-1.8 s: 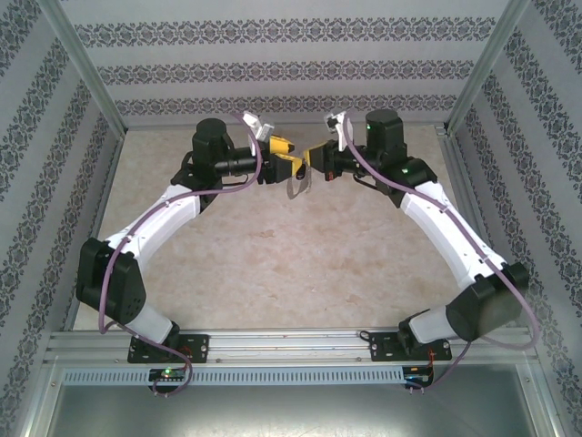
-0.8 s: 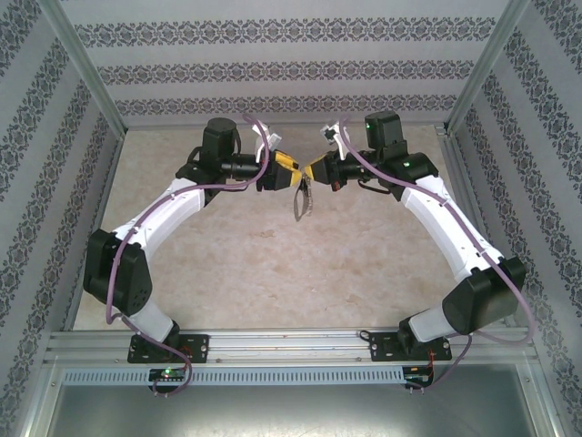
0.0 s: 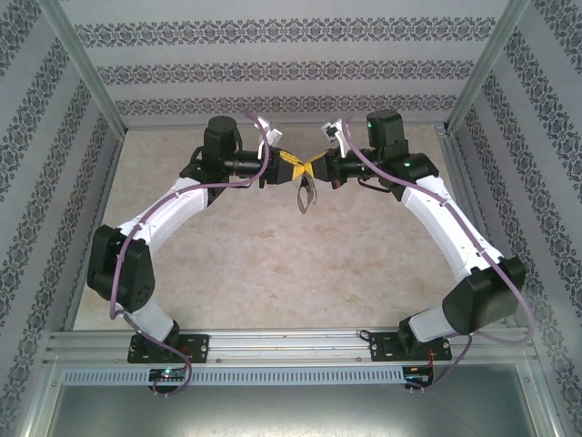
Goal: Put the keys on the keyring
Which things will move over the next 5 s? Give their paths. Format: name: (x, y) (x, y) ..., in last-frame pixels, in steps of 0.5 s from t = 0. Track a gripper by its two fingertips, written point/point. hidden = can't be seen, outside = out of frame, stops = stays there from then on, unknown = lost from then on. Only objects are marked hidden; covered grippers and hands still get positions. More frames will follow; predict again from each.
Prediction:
metal plate with keyrings: (306, 192) (306, 193) (305, 192) (304, 192) (301, 189) (296, 183) (291, 177) (290, 175) (292, 177) (297, 173) (306, 186)
black-headed key: (305, 180) (305, 180) (308, 178) (308, 175) (306, 175) (303, 176) (300, 178) (299, 176) (298, 172) (302, 168) (306, 170)
robot's left gripper: (304, 167)/(304, 170) (304, 167)/(304, 167) (304, 163)/(304, 163) (304, 161)/(304, 162) (304, 161)/(304, 161) (304, 161)/(304, 161) (304, 160)/(304, 160) (303, 160)/(304, 161) (302, 156)/(302, 157) stops
robot's right gripper: (306, 167)/(306, 167) (306, 166)/(306, 166) (319, 170)/(327, 165) (313, 185)/(323, 179) (306, 179)/(316, 174) (308, 177)/(310, 176) (309, 180)/(309, 180) (300, 181)/(300, 181) (304, 175)/(304, 175) (302, 172)/(302, 172) (335, 166)/(341, 163)

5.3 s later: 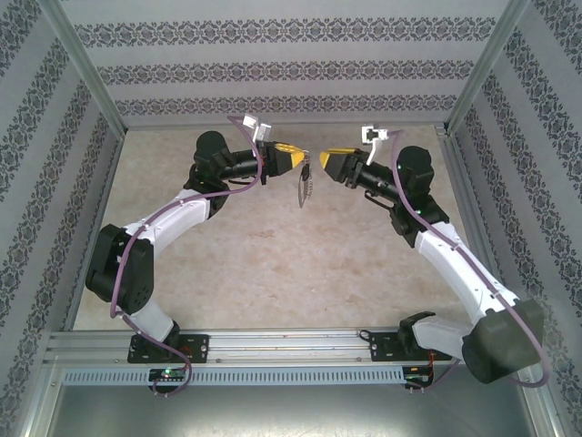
metal plate with keyrings: (305, 185) (303, 184) (298, 182) (305, 182) (310, 182) (306, 187) (301, 191) (297, 194) (294, 194) (297, 193) (302, 189)
robot's left gripper: (303, 154)/(303, 155) (303, 154)/(303, 155) (303, 154)/(303, 155) (302, 153)/(304, 160) (294, 150)/(300, 162) (291, 148)/(297, 159) (296, 157)/(299, 164) (300, 159)/(301, 165) (302, 162)/(303, 167) stops
robot's right gripper: (321, 155)/(327, 153) (310, 152)/(313, 151) (306, 153)/(307, 153) (312, 152)/(312, 152) (313, 154)/(313, 154) (314, 158)/(314, 158) (307, 163)/(307, 163) (305, 163)/(305, 163) (304, 163)/(304, 163) (303, 164)/(303, 164) (308, 161)/(313, 157)

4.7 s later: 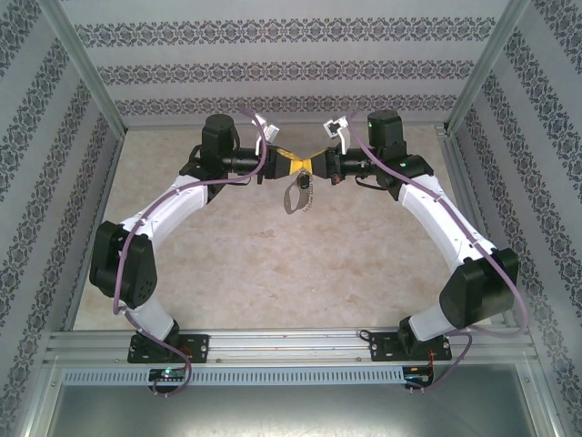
metal plate with keyrings: (299, 193) (305, 187) (301, 184) (298, 182) (296, 177) (293, 169) (291, 168) (301, 181) (304, 186) (297, 185) (298, 183)
black-headed key: (305, 179) (302, 177) (303, 174) (303, 172) (301, 169) (295, 167) (295, 166) (306, 171) stops
robot's left gripper: (302, 165)/(302, 165) (301, 161)/(301, 161) (301, 156)/(301, 156) (301, 155)/(301, 156) (299, 155)/(299, 155) (297, 155)/(298, 156) (297, 153)/(297, 153) (299, 155)/(299, 155) (299, 153)/(299, 154) (299, 153)/(299, 154) (297, 150)/(300, 160)
robot's right gripper: (303, 165)/(303, 164) (315, 167)/(320, 163) (306, 178)/(312, 173) (304, 177)/(306, 176) (297, 180)/(297, 180) (292, 177)/(292, 177) (291, 176)/(293, 175) (319, 182)/(327, 177) (313, 156)/(318, 154) (304, 156)/(306, 155) (309, 152)/(309, 152)

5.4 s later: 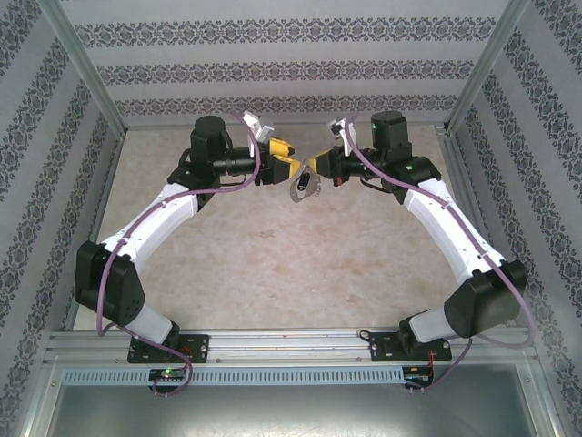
metal plate with keyrings: (306, 184) (306, 193) (299, 198) (300, 195) (301, 189) (296, 184) (300, 185) (309, 189) (303, 185) (296, 186) (294, 189)
robot's left gripper: (294, 152)/(299, 165) (294, 162)/(299, 174) (299, 166)/(302, 176) (304, 172)/(305, 173) (305, 168)/(306, 168) (306, 162)/(306, 162) stops
robot's right gripper: (311, 162)/(311, 162) (310, 168)/(310, 168) (307, 171)/(307, 171) (306, 171)/(306, 171) (321, 168)/(327, 162) (307, 178)/(313, 172) (300, 181)/(305, 176) (326, 171)/(334, 163) (314, 174)/(322, 170) (303, 178)/(312, 172) (302, 178)/(303, 176)

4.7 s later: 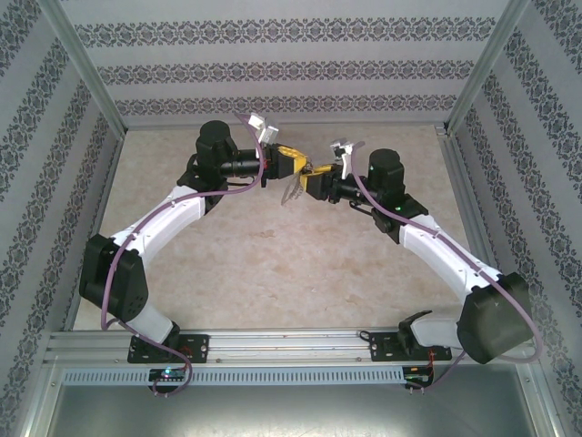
metal plate with keyrings: (294, 187) (295, 191) (279, 187) (308, 184) (315, 180) (313, 178) (310, 178) (318, 175) (316, 182) (311, 192) (308, 195)
black-headed key: (306, 169) (305, 171) (301, 168) (313, 168) (318, 164) (316, 163) (313, 164) (316, 164) (316, 172) (316, 182) (315, 185)
robot's left gripper: (305, 160)/(305, 161) (305, 159)/(305, 160) (304, 157)/(304, 157) (306, 158)/(307, 158) (307, 152)/(307, 152) (307, 147)/(307, 147) (307, 146)/(308, 146) (303, 146)/(308, 158) (299, 155)/(305, 169) (302, 166)/(306, 177) (306, 163)/(309, 172)
robot's right gripper: (301, 179)/(308, 174) (302, 178)/(302, 178) (293, 175)/(293, 175) (312, 173)/(317, 170) (338, 155)/(345, 152) (316, 145)/(321, 143) (312, 147)/(312, 146) (316, 145)/(316, 145) (312, 166)/(312, 166) stops

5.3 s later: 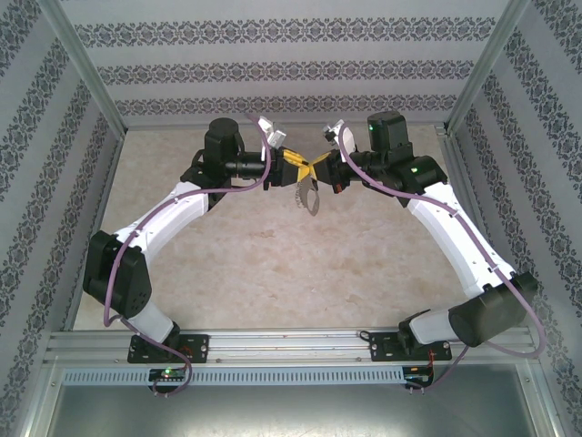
black-headed key: (315, 184) (313, 185) (315, 180) (315, 181) (316, 179) (317, 174) (322, 171) (321, 165) stops
robot's right gripper: (309, 168)/(310, 168) (310, 168)/(310, 168) (325, 163)/(332, 158) (329, 188)/(337, 184) (312, 192)/(321, 186) (314, 182)/(314, 182) (322, 179)/(323, 179) (319, 172)/(319, 172) (319, 171)/(320, 171) (322, 177)/(322, 177) (315, 172)/(316, 172)

